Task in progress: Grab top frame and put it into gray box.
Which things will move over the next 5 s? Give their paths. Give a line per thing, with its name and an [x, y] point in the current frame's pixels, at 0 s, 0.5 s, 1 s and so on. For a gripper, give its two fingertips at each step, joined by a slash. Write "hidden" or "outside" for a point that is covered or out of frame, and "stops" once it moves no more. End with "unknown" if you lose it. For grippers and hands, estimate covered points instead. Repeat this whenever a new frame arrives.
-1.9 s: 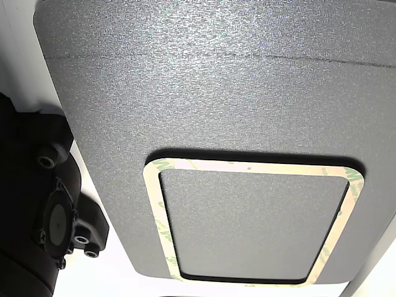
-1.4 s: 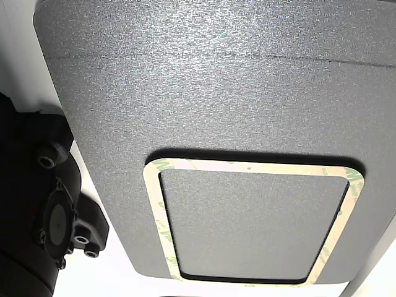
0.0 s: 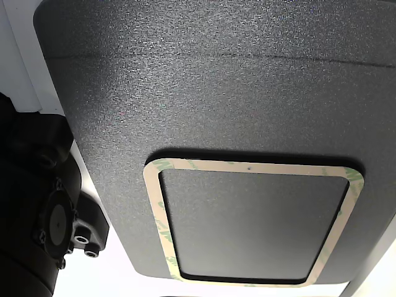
rectangular frame with adhesive backing: [249, 222] [249, 222] [249, 222] [249, 222] [249, 222] [249, 222] [249, 222] [249, 222] [255, 230] [285, 272] [303, 296]
black robot gripper: outside outside [306, 265]/[367, 274] [310, 253]/[368, 260] [316, 232]/[370, 237] [320, 219]/[368, 222] [322, 210]/[365, 211] [324, 204]/[362, 206] [326, 201]/[359, 203] outside outside

